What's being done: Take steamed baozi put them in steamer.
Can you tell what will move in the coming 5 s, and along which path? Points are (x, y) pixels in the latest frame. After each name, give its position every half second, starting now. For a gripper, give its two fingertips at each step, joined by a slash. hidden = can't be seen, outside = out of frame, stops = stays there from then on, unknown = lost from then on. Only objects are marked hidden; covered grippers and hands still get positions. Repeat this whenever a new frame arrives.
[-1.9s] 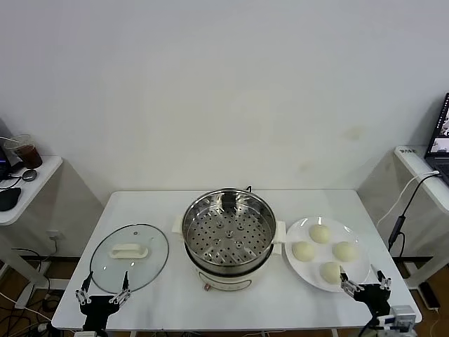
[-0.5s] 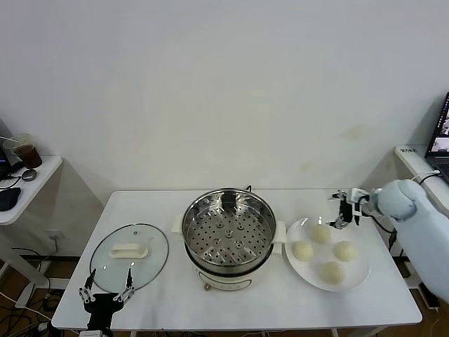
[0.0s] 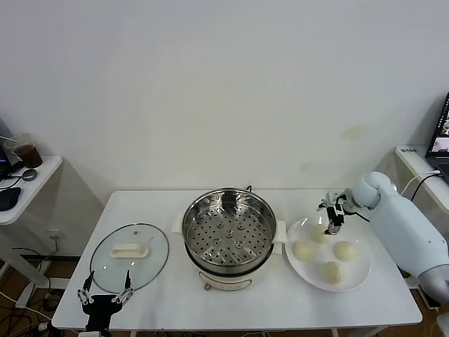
white steamed bun: (320, 234) (320, 234) (320, 234) (320, 234) (323, 229) (302, 194) (254, 177) (224, 185) (222, 199) (224, 208) (226, 212)
robot's left gripper: (94, 271)/(127, 270) (94, 271)/(128, 271) (95, 272)/(129, 272) (95, 272)/(129, 272) (99, 271)/(132, 271) (98, 267)/(132, 267) (96, 267)/(130, 266) (97, 269)/(131, 267) (102, 268)/(136, 267) stops
robot's right gripper: (318, 213)/(323, 235) (321, 220)/(327, 242) (319, 221)/(324, 243) (318, 224)/(323, 244) (322, 221)/(325, 235) (288, 175)/(292, 190) (230, 167)/(242, 180) (213, 187)/(230, 193) (214, 201)/(231, 205) (216, 209)/(233, 213) (214, 206)/(238, 213)

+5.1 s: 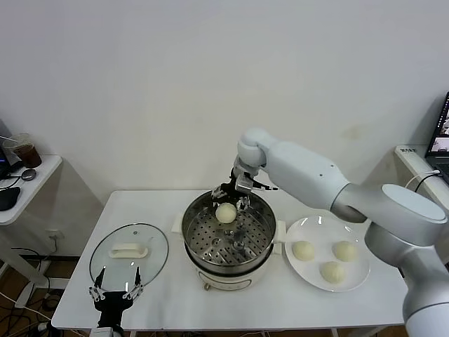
white steamed bun: (303, 251) (303, 251) (303, 251) (303, 251) (303, 251) (303, 251) (303, 251) (303, 249) (301, 225) (265, 222) (230, 219)
robot's right gripper: (214, 203)/(238, 212) (241, 183)/(256, 205) (299, 195)/(307, 220) (316, 223)/(323, 248) (307, 232)/(312, 256) (302, 238)/(306, 261) (302, 239)/(306, 261) (304, 240)/(306, 254) (295, 209)/(297, 224) (250, 186)/(253, 202) (214, 205)/(218, 221)

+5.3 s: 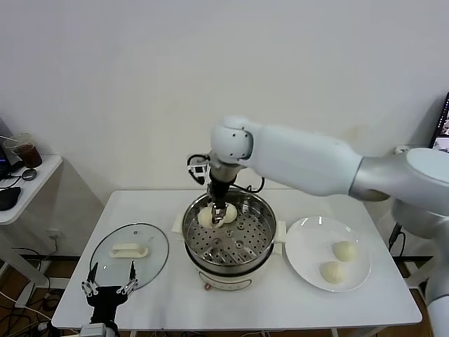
white steamed bun: (208, 217) (207, 225) (205, 234) stops
white steamed bun: (333, 272) (333, 272) (333, 272) (333, 272) (333, 272) (333, 272) (333, 272) (333, 272) (329, 264) (320, 244) (300, 218)
robot's left gripper: (97, 262)/(132, 261) (100, 262)/(134, 260) (101, 262)/(135, 260) (100, 263)/(134, 262) (102, 267)/(135, 266) (101, 272)/(134, 270) (103, 274)/(136, 273) (103, 275)/(136, 273) (104, 275)/(137, 273) (107, 271)/(140, 270) (106, 265)/(139, 264)
robot's right gripper: (208, 213)/(211, 228) (203, 222)/(206, 238) (204, 216)/(208, 240) (244, 191)/(250, 217) (314, 221)/(325, 248) (338, 252)/(349, 278) (338, 255)/(347, 281) (329, 259)/(338, 284) (330, 264)/(336, 281) (330, 257)/(334, 268) (294, 203)/(298, 214)

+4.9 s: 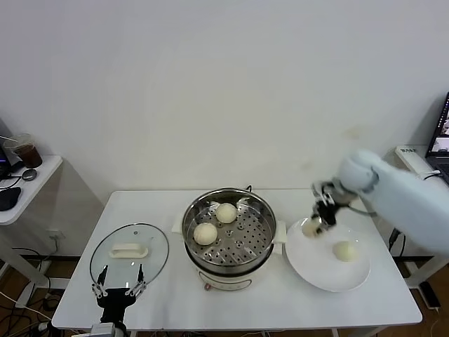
white steamed bun: (312, 227) (253, 188) (230, 212) (224, 242) (224, 247) (224, 251) stops
robot's right gripper: (305, 216)/(308, 227) (241, 183)/(249, 193) (219, 213)/(233, 217) (217, 244)/(230, 245) (216, 255)/(230, 254) (212, 253)/(236, 253) (218, 220)/(245, 234) (292, 196)/(304, 221) (341, 222)/(349, 246) (353, 233)/(360, 257) (343, 236)/(350, 259)

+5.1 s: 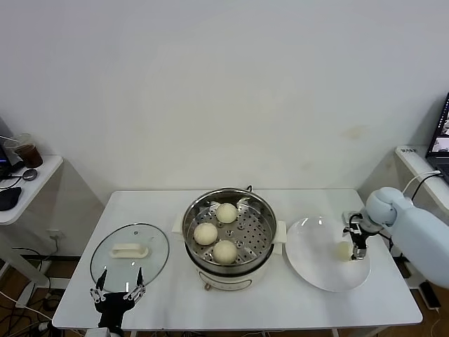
white steamed bun: (344, 251) (345, 251) (346, 251) (322, 226) (287, 211) (246, 201) (246, 216) (250, 227) stops
robot's left gripper: (106, 270)/(139, 268) (107, 270)/(140, 268) (107, 270)/(140, 268) (108, 269)/(141, 267) (111, 264)/(144, 263) (110, 260)/(144, 258) (111, 258)/(145, 256) (112, 258)/(145, 257) (113, 258)/(146, 256) (111, 257)/(145, 255) (107, 254)/(141, 252)
robot's right gripper: (343, 237)/(349, 260) (342, 240)/(348, 263) (342, 243)/(346, 261) (328, 227)/(331, 242) (267, 185)/(270, 201) (243, 197)/(247, 214) (243, 212)/(247, 228) (246, 222)/(250, 238) (246, 213)/(251, 237) (263, 188)/(265, 214) (309, 162)/(300, 186)

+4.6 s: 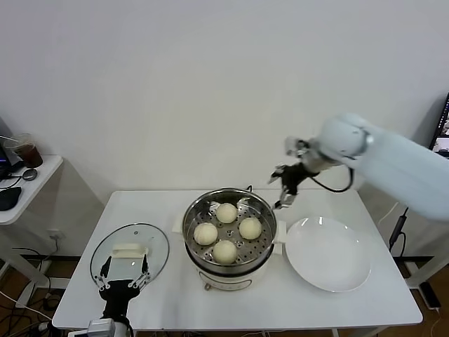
robot's left gripper: (110, 257)/(144, 255) (107, 253)/(141, 251) (101, 251)/(136, 248) (90, 242)/(126, 243) (113, 232)/(133, 246) (130, 243)/(137, 258) (121, 240)/(127, 256) (117, 235)/(122, 251) (118, 233)/(122, 249) (121, 228)/(125, 244) (121, 223)/(124, 239)
robot's right gripper: (271, 182)/(271, 207) (318, 158)/(306, 181) (353, 165)/(328, 175) (371, 205)/(344, 202) (374, 219)/(348, 213) (373, 226)/(347, 219) (368, 229)/(342, 223) (363, 233)/(338, 227) (363, 235)/(337, 229) (363, 237)/(337, 231) (363, 239)/(337, 233)

